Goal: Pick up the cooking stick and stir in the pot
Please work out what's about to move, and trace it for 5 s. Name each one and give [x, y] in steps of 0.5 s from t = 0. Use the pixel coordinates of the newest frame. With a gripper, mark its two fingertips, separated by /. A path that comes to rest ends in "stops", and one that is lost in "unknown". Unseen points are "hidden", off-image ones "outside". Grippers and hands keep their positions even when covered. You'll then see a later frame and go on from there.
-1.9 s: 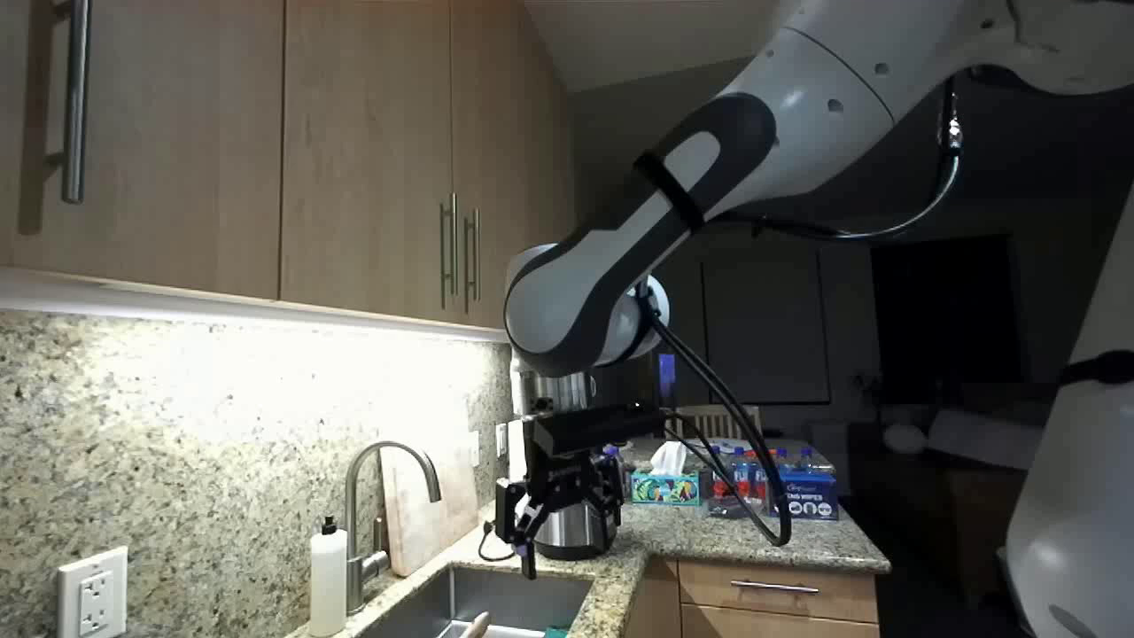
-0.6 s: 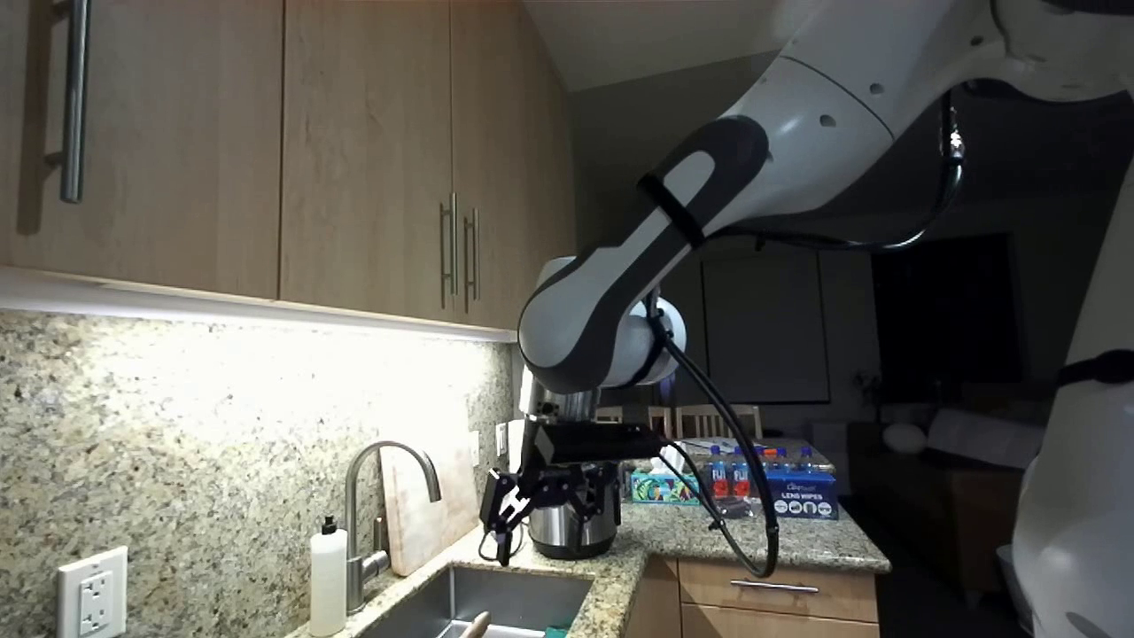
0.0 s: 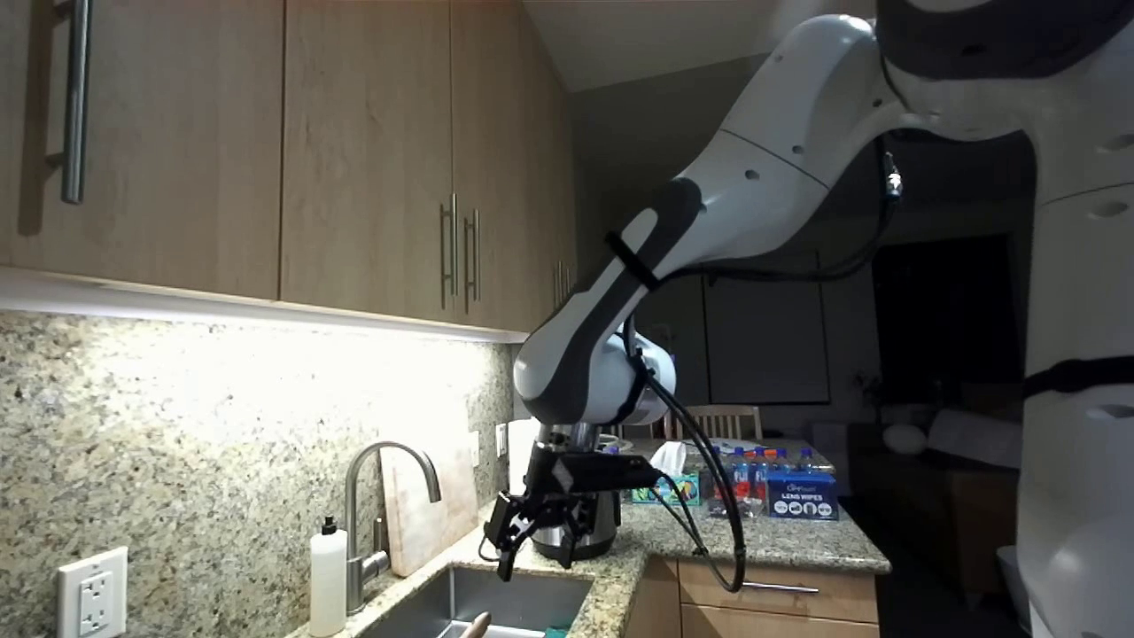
wooden cooking stick: [473, 629] [473, 629] [473, 629] [473, 629] [471, 629] [451, 632] [434, 634] stops
gripper: [563, 567]/[507, 578] [517, 583]/[466, 584] outside/[474, 632] outside outside/[458, 636] outside outside outside [460, 632]/[435, 622] [457, 616]/[424, 602] [460, 628]/[425, 615]

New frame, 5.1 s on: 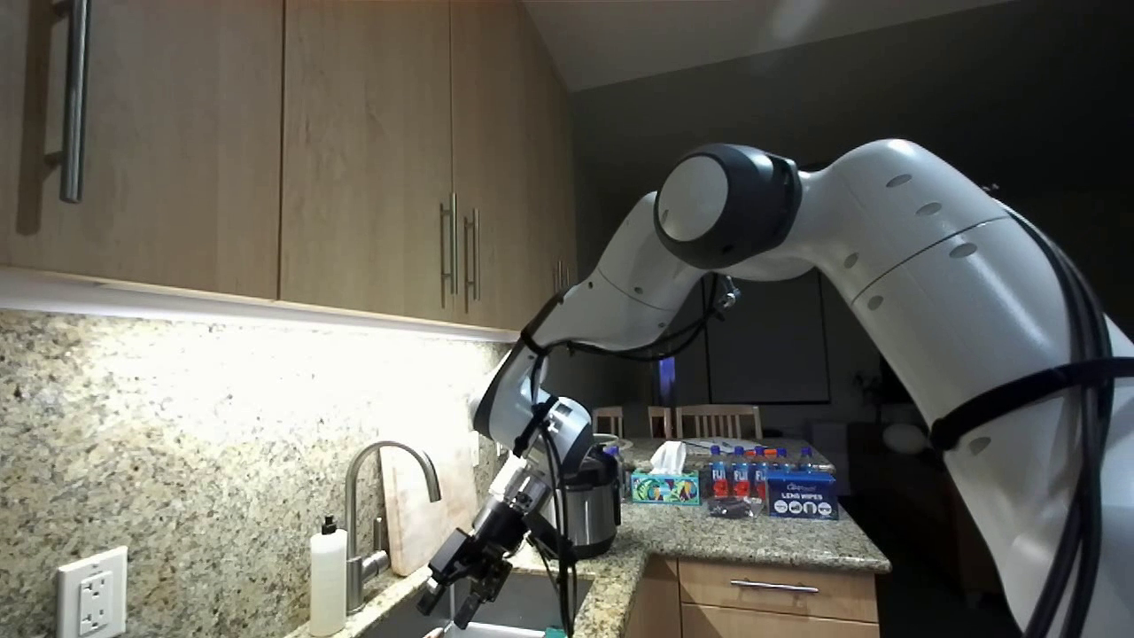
wooden cooking stick: [434, 634] [434, 634] [434, 634] [431, 634] [423, 632] [414, 630] [411, 629] [416, 628] [429, 626] hidden hidden
gripper: [459, 628]/[425, 615] [448, 636]/[415, 626] outside outside outside outside outside/[393, 636] [410, 636]/[399, 635] [424, 636]/[413, 635] [434, 622]/[422, 620] [436, 630]/[422, 626]

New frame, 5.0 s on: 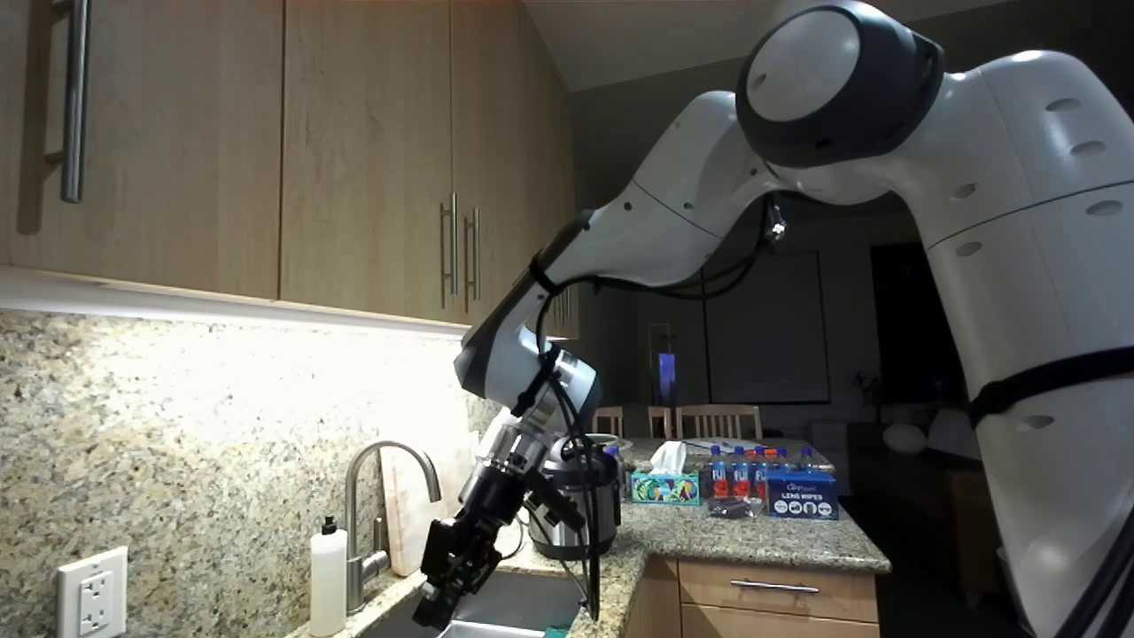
wooden cooking stick: hidden hidden hidden hidden hidden hidden hidden hidden [468, 633] [447, 628] [414, 619]
gripper: [436, 630]/[422, 626] outside outside outside outside outside outside outside outside outside outside

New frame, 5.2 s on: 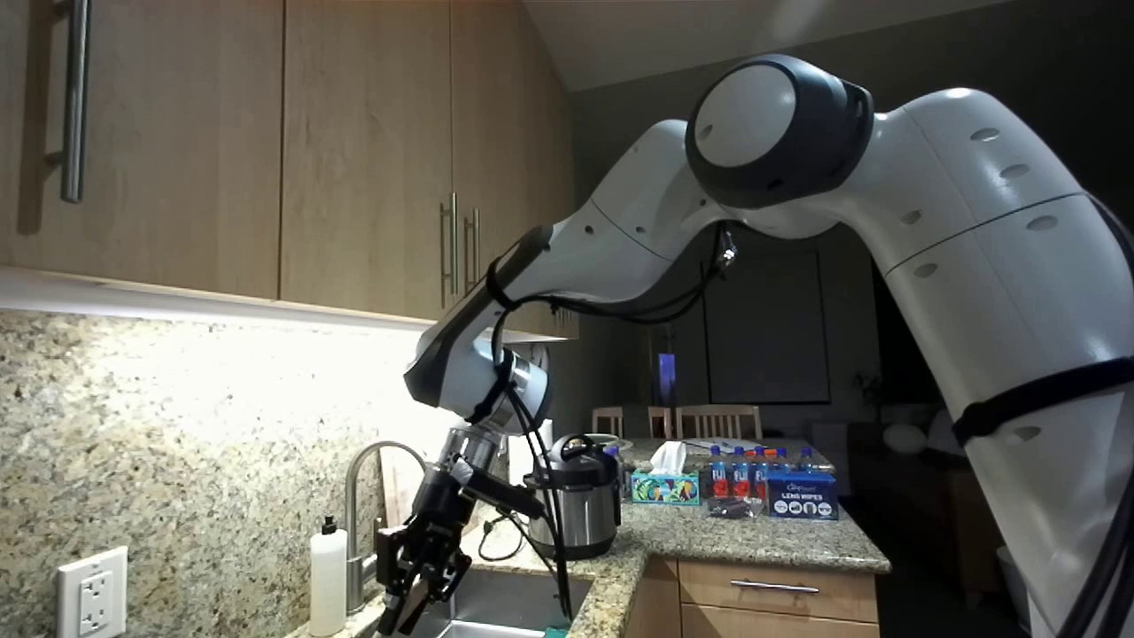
wooden cooking stick: [400, 615] [389, 617] [406, 617] [448, 627] [446, 634] [418, 633] [409, 631] [416, 629] [457, 625] [472, 619] [450, 624]
gripper: [404, 636]/[388, 636] [401, 626]/[385, 623] [419, 617]/[403, 616] outside outside outside outside outside outside outside outside

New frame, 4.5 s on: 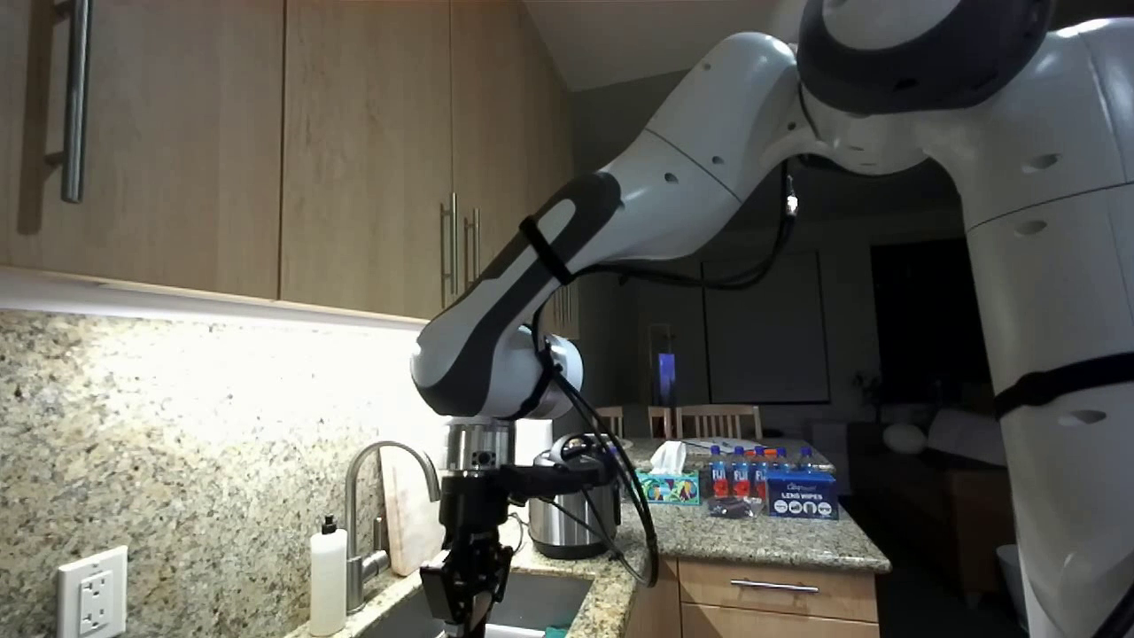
wooden cooking stick: [473, 618] [452, 624] [440, 620] [434, 613] hidden hidden hidden hidden [441, 633] hidden [406, 631]

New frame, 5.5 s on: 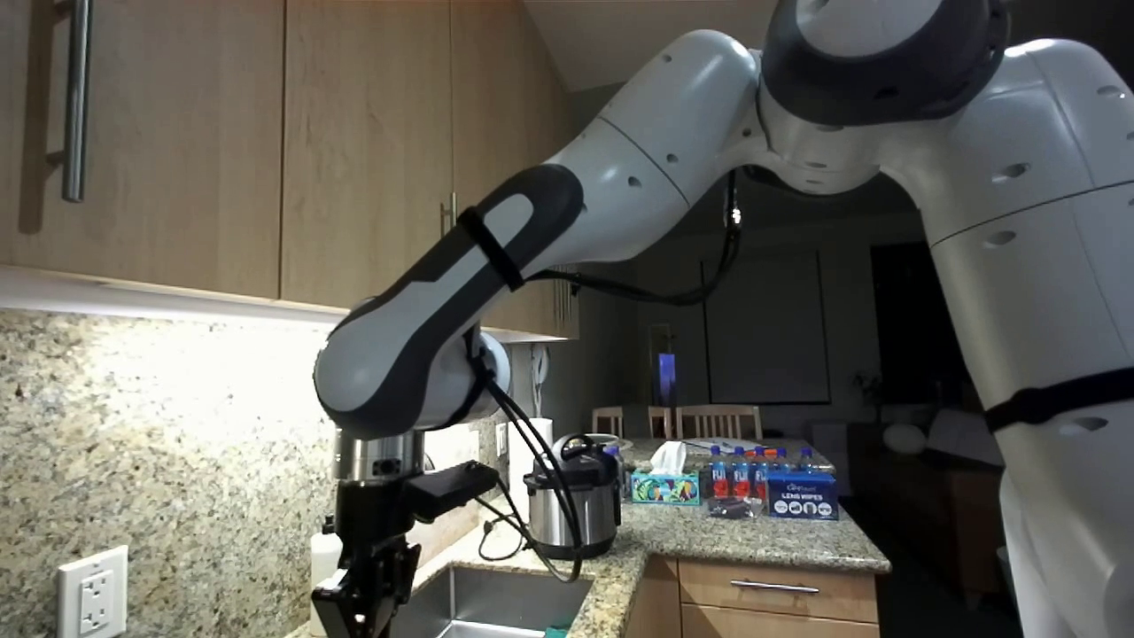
wooden cooking stick: [383, 629] [402, 623] hidden hidden hidden hidden [368, 628] [392, 619] [416, 622] hidden hidden

